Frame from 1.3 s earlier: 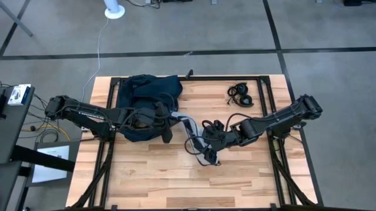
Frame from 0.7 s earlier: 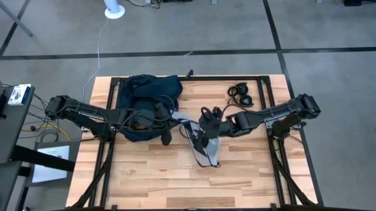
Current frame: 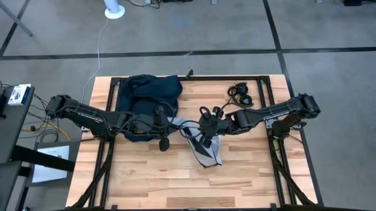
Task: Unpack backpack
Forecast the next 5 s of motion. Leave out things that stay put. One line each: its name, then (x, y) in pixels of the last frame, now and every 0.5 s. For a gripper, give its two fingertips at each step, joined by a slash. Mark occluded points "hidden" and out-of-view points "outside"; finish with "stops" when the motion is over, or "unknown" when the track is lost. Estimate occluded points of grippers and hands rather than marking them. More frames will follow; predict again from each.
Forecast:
translucent mesh zipper pouch: (200, 141) (203, 138) (205, 134) (206, 128) (205, 127) (203, 134) (203, 137) (203, 137) (203, 137) (201, 141) (200, 145)
flat black case with white label: (202, 144) (205, 140) (207, 135) (209, 128) (207, 126) (204, 133) (204, 137) (204, 137) (204, 138) (200, 142) (199, 146)
left gripper: (181, 128)/(181, 126) (177, 135)/(177, 130) (173, 142)/(173, 134) (174, 149)/(174, 139) (184, 147)/(183, 137) (190, 142)/(189, 132) (194, 138)/(192, 130) (194, 132)/(193, 128) (192, 130)/(191, 127) stops
right gripper: (197, 141)/(200, 138) (198, 138)/(200, 135) (198, 135)/(200, 132) (198, 130)/(200, 128) (196, 129)/(198, 127) (194, 132)/(196, 130) (195, 134)/(197, 131) (195, 135)/(196, 132) (193, 137)/(195, 135) (190, 142)/(192, 140) (189, 146)/(190, 142)

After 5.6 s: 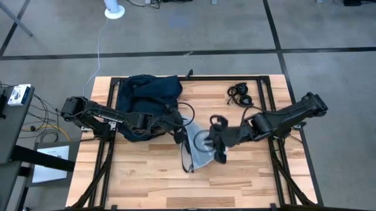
translucent mesh zipper pouch: (200, 145) (200, 152) (199, 152) (203, 149) (206, 145) (206, 141) (206, 141) (207, 141) (200, 137) (198, 134) (193, 131)
flat black case with white label: (199, 146) (199, 152) (198, 152) (202, 150) (205, 147) (207, 144) (207, 143) (207, 142) (201, 139) (200, 137) (196, 133)
left gripper: (187, 128)/(187, 125) (191, 132)/(191, 130) (191, 129)/(191, 127) (189, 133)/(190, 130) (189, 136)/(189, 134) (191, 137)/(191, 135) (191, 130)/(191, 128) (191, 135)/(191, 133) (186, 147)/(186, 145) (186, 144)/(187, 142) (189, 141)/(189, 139)
right gripper: (205, 145)/(204, 139) (192, 161)/(193, 154) (192, 165)/(200, 158) (206, 158)/(209, 150) (216, 146)/(217, 140) (220, 135)/(220, 133) (213, 158)/(214, 156) (196, 145)/(197, 142) (193, 148)/(194, 146) (209, 147)/(209, 144) (203, 139)/(203, 137)

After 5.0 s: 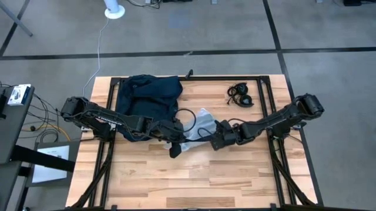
translucent mesh zipper pouch: (193, 131) (187, 129) (186, 131) (187, 130) (186, 132) (184, 134) (182, 136) (179, 144) (180, 137) stops
flat black case with white label: (196, 133) (192, 131) (190, 132) (191, 131) (189, 133) (187, 134) (186, 135) (183, 142) (184, 139) stops
left gripper: (189, 141)/(189, 139) (184, 145)/(185, 143) (189, 147)/(189, 145) (189, 144)/(189, 142) (188, 146)/(188, 143) (187, 147)/(188, 145) (186, 148)/(187, 146) (185, 147)/(186, 145) (184, 146)/(184, 144) (181, 151)/(181, 149) (181, 155)/(181, 153)
right gripper: (203, 139)/(203, 137) (206, 135)/(206, 133) (205, 137)/(205, 135) (204, 132)/(204, 130) (203, 129)/(203, 127) (202, 126)/(202, 124) (200, 124)/(201, 121) (191, 138)/(191, 136) (192, 149)/(192, 147) (202, 147)/(202, 144) (202, 147)/(202, 139)

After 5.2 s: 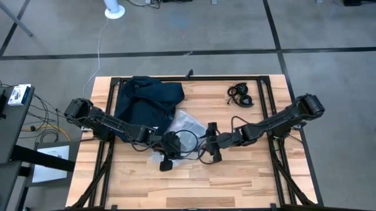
translucent mesh zipper pouch: (182, 137) (183, 142) (183, 144) (203, 132) (207, 128) (198, 130) stops
flat black case with white label: (186, 139) (187, 143) (187, 144) (207, 134) (211, 130) (207, 133) (206, 135) (205, 138) (205, 141) stops
left gripper: (182, 156)/(182, 154) (184, 158)/(185, 155) (186, 158)/(187, 155) (177, 162)/(178, 158) (180, 158)/(179, 152) (189, 157)/(188, 149) (193, 155)/(190, 148) (186, 153)/(183, 147) (184, 155)/(182, 149) (189, 154)/(187, 149) (196, 151)/(193, 145)
right gripper: (199, 148)/(199, 138) (187, 149)/(187, 139) (185, 148)/(185, 144) (200, 139)/(200, 137) (198, 130)/(199, 128) (190, 130)/(190, 127) (188, 129)/(188, 127) (191, 136)/(191, 133) (201, 143)/(201, 138) (207, 147)/(207, 141) (208, 152)/(209, 145)

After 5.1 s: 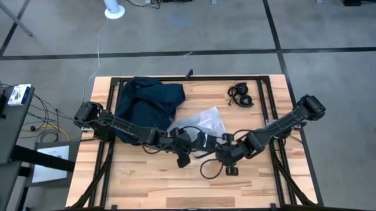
translucent mesh zipper pouch: (197, 132) (197, 132) (197, 132) (197, 130) (196, 129) (197, 131) (197, 134) (198, 133) (197, 126) stops
flat black case with white label: (206, 141) (206, 141) (206, 141) (206, 140) (206, 139) (206, 139) (206, 141) (206, 140) (207, 132) (206, 133) (205, 138)
left gripper: (197, 151)/(194, 145) (194, 153)/(193, 149) (192, 156)/(192, 154) (192, 155)/(191, 152) (192, 154)/(191, 151) (191, 154)/(190, 151) stops
right gripper: (209, 152)/(209, 145) (200, 152)/(200, 145) (191, 151)/(192, 145) (192, 147)/(193, 143) (194, 145)/(194, 142) (194, 146)/(194, 143) (194, 148)/(193, 145) (196, 145)/(195, 142) (200, 136)/(199, 133) stops

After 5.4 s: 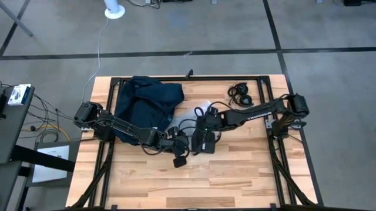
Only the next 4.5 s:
translucent mesh zipper pouch: (194, 127) (194, 125) (194, 126) (196, 129) (196, 129) (196, 129) (200, 130) (208, 134) (203, 132) (201, 134)
flat black case with white label: (203, 141) (205, 141) (205, 148) (203, 162) (203, 162) (204, 163) (210, 166) (223, 166) (223, 164) (222, 162)
right gripper: (198, 138)/(197, 135) (197, 136)/(196, 133) (198, 140)/(197, 137) (202, 150)/(201, 148) (196, 153)/(194, 150) (194, 154)/(192, 152) (200, 156)/(199, 153) (216, 152)/(214, 149) (197, 148)/(197, 145) (210, 135)/(209, 133)

